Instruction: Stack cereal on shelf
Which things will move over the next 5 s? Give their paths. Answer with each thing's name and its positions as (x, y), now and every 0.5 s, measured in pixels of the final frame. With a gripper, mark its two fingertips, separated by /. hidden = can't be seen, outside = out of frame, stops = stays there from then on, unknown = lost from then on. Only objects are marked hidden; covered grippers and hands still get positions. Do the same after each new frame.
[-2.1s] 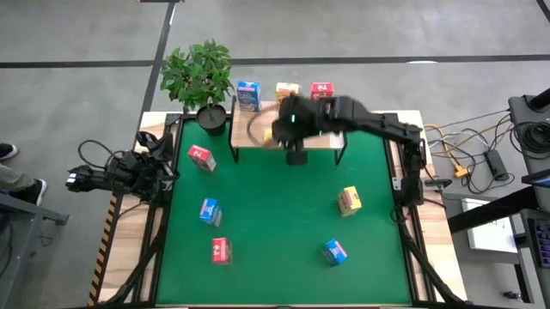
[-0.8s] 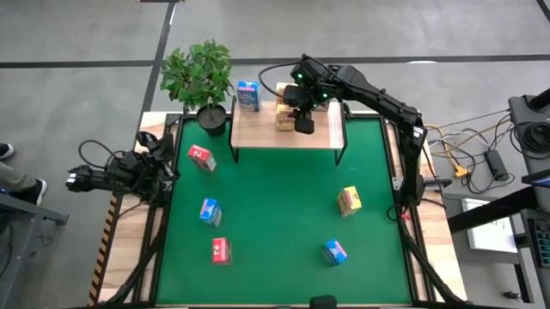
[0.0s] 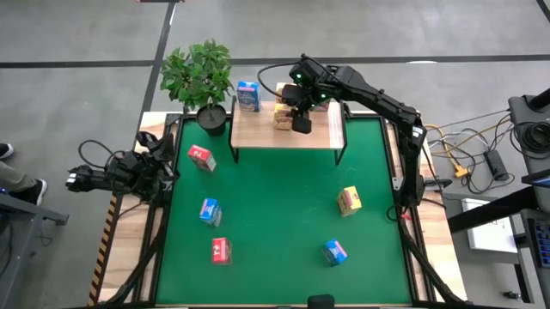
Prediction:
robot's left gripper: (171, 134)/(171, 134) (171, 134)/(171, 134) (171, 134)/(171, 134) (171, 134)/(171, 134) (171, 134)/(171, 134) (171, 134)/(171, 134) (171, 134)/(171, 134) (173, 144)/(173, 144) (191, 153)/(191, 153) (235, 155)/(235, 155) (256, 135)/(256, 135)
robot's right gripper: (286, 115)/(287, 108) (286, 115)/(287, 104) (284, 109)/(285, 98) (303, 111)/(304, 109) (298, 104)/(298, 104) (298, 108)/(298, 108) (281, 134)/(281, 134) (279, 162)/(279, 162) (280, 172)/(280, 172) (296, 170)/(296, 170) (316, 164)/(316, 164)

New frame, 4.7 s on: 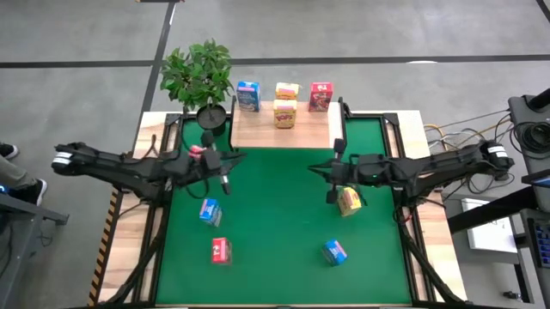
robot's left gripper: (247, 153)/(247, 153) (260, 124)/(260, 124) (266, 112)/(266, 112) (271, 108)/(271, 108) (273, 109)/(273, 109) (273, 108)/(273, 108) (271, 115)/(271, 115) (245, 138)/(245, 138) (236, 144)/(236, 144) stops
robot's right gripper: (306, 167)/(306, 167) (319, 167)/(319, 167) (318, 169)/(318, 169) (318, 169)/(318, 169) (318, 169)/(318, 168) (318, 169)/(318, 168) (319, 159)/(319, 159) (322, 126)/(322, 126) (312, 80)/(312, 80) (285, 68)/(285, 68) (277, 79)/(277, 79)

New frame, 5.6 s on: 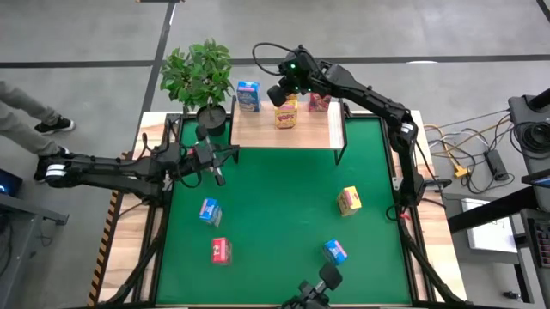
robot's left gripper: (239, 146)/(239, 146) (239, 146)/(239, 146) (239, 146)/(239, 146) (239, 146)/(239, 146) (240, 147)/(240, 147) (241, 159)/(241, 159) (239, 179)/(239, 179) stops
robot's right gripper: (279, 82)/(279, 82) (277, 86)/(277, 86) (276, 84)/(276, 84) (284, 79)/(284, 79) (292, 81)/(292, 81) (285, 132)/(285, 132) (304, 174)/(304, 174) (337, 179)/(337, 179) (344, 190)/(350, 185) (346, 204)/(359, 195) (346, 203)/(355, 197)

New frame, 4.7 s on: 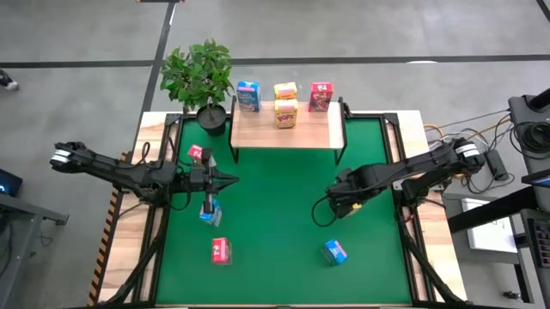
yellow cereal box: (349, 201) (347, 200) (315, 167) (306, 137) (302, 130) (302, 128) (302, 126) (303, 125) (302, 125) (298, 126) (287, 128)
robot's left gripper: (238, 179)/(238, 179) (238, 178)/(238, 178) (237, 175)/(237, 175) (239, 170)/(239, 170) (239, 165)/(239, 165) stops
robot's right gripper: (346, 204)/(358, 195) (344, 202)/(351, 198) (321, 169)/(325, 163) (310, 138)/(311, 130) (304, 133)/(304, 124) (302, 129)/(303, 116) (305, 124)/(308, 112) (319, 118)/(319, 116) (324, 114)/(324, 114) (310, 116)/(310, 116) (300, 120)/(300, 120)

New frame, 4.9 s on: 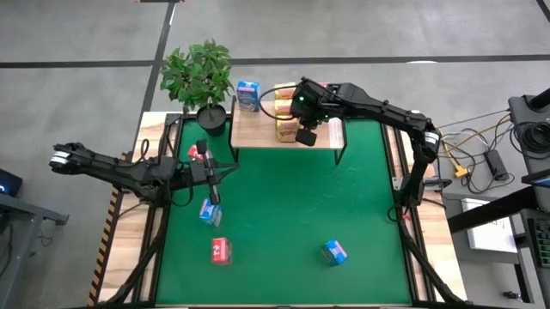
blue cereal box: (334, 252) (334, 252) (334, 252) (334, 252) (334, 252) (334, 252) (334, 252) (334, 252) (320, 241) (270, 184) (251, 138)
robot's left gripper: (239, 166)/(239, 166) (239, 166)/(239, 166) (239, 166)/(239, 166) (239, 166)/(239, 166) (239, 166)/(239, 166) (238, 164)/(238, 164) (236, 161)/(236, 161) (235, 160)/(235, 160) (235, 160)/(235, 160) (235, 160)/(235, 160) (227, 153)/(227, 153)
robot's right gripper: (300, 120)/(300, 120) (297, 120)/(297, 120) (304, 120)/(304, 120) (314, 159)/(314, 159) (330, 225)/(330, 225) (340, 246)/(346, 241) (331, 259)/(343, 247) (332, 257)/(341, 250) (319, 251)/(324, 245) (283, 190)/(287, 182) (264, 144)/(268, 136)

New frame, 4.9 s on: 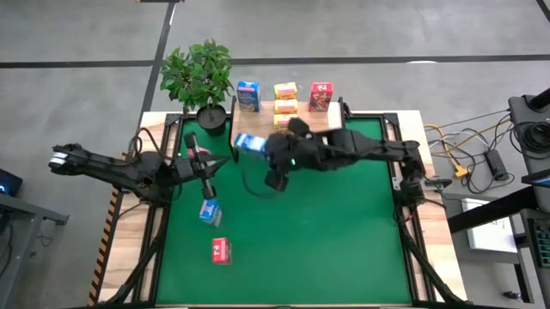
blue cereal box: (252, 145) (248, 127) (250, 131) (256, 127) (256, 122) (256, 126) stops
robot's left gripper: (230, 156)/(230, 156) (222, 148)/(222, 148) (224, 149)/(224, 149) (224, 149)/(224, 149) (224, 149)/(224, 149) (227, 151)/(227, 151) (233, 152)/(233, 152) (246, 138)/(246, 138) (257, 118)/(257, 118) (260, 115)/(260, 115) (261, 115)/(261, 115)
robot's right gripper: (266, 155)/(269, 147) (260, 134)/(262, 127) (257, 139)/(259, 129) (252, 135)/(255, 123) (252, 129)/(255, 117) (269, 140)/(272, 127) (288, 167)/(290, 158) (298, 167)/(298, 164) (305, 172)/(305, 170) (311, 172)/(311, 171) (310, 174)/(310, 172)

